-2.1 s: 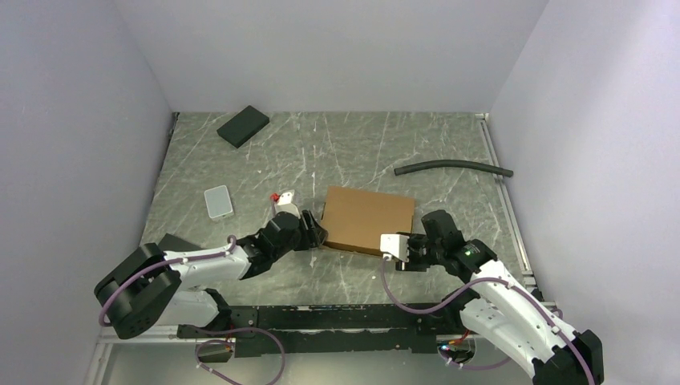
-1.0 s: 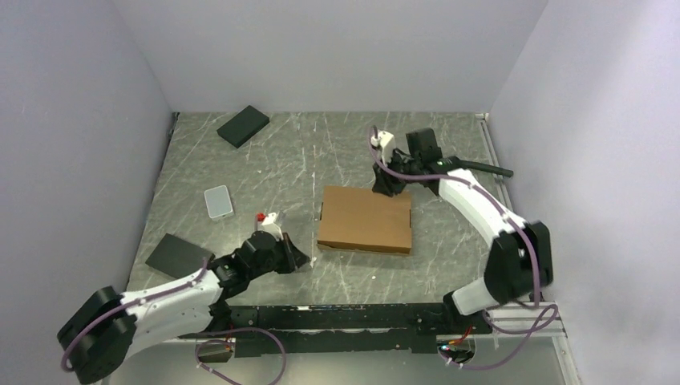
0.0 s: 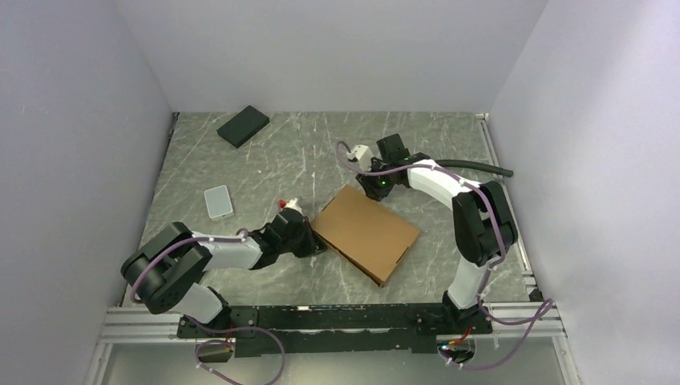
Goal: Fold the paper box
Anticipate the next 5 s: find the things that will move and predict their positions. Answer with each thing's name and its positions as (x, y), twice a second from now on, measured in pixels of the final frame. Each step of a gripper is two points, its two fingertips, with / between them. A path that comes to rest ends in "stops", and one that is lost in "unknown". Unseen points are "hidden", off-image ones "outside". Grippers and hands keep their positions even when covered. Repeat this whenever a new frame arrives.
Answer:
brown cardboard box: (365, 234) (368, 237) (369, 236) (368, 222) (367, 222) (365, 222) (363, 221) (363, 221) (364, 218) (365, 213) (364, 213)
robot's left gripper: (325, 246)/(325, 246) (327, 261)/(328, 261) (358, 270)/(358, 270) (345, 250)/(346, 250) (357, 287)/(358, 287) (372, 267)/(372, 267) (366, 262)/(367, 262) (348, 277)/(350, 277) (338, 267)/(338, 267) (334, 232)/(334, 232) (321, 245)/(322, 245)
robot's right gripper: (367, 198)/(371, 193) (378, 199)/(385, 193) (380, 207)/(383, 204) (387, 199)/(390, 196) (389, 202)/(393, 199) (387, 203)/(390, 200) (391, 198)/(400, 192) (403, 204)/(421, 188) (414, 206)/(416, 204) (401, 228)/(406, 220) (407, 216)/(425, 199)

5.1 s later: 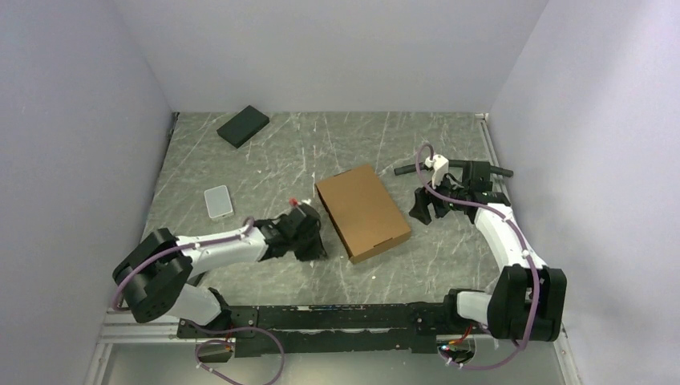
brown cardboard box: (363, 213) (363, 213) (360, 211) (360, 211) (360, 211) (360, 211) (360, 211) (361, 210) (362, 209) (350, 196) (316, 166)
robot's left gripper: (325, 256)/(326, 256) (342, 266)/(342, 266) (344, 256)/(345, 256) (306, 240)/(327, 234) (320, 227)/(339, 220) (321, 228)/(339, 220) (327, 231)/(343, 221) (330, 229)/(345, 217) (339, 223)/(347, 213) (333, 215)/(336, 211) (297, 168)/(306, 167)
robot's right gripper: (411, 212)/(426, 199) (415, 222)/(416, 221) (403, 221)/(405, 219) (406, 214)/(413, 209) (398, 219)/(407, 213) (397, 217)/(400, 217) (400, 217)/(401, 217) (402, 216)/(403, 216) (402, 216)/(403, 216) (412, 205)/(422, 204) (422, 198)/(437, 191)

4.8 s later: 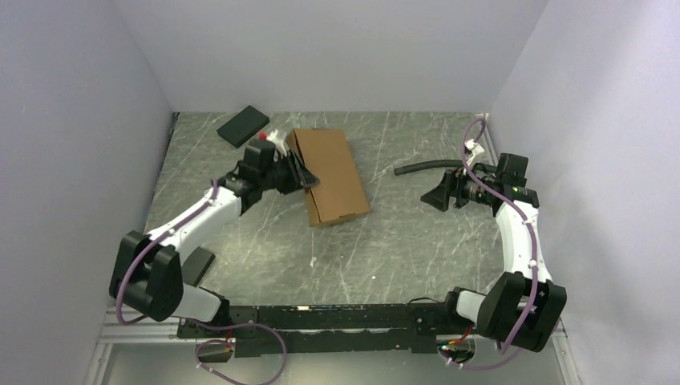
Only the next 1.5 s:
brown cardboard box: (328, 177) (301, 152) (317, 165) (324, 177)
robot's left gripper: (309, 184)/(317, 181) (284, 151)/(295, 153) (323, 160)/(330, 172) (326, 187)/(342, 210)

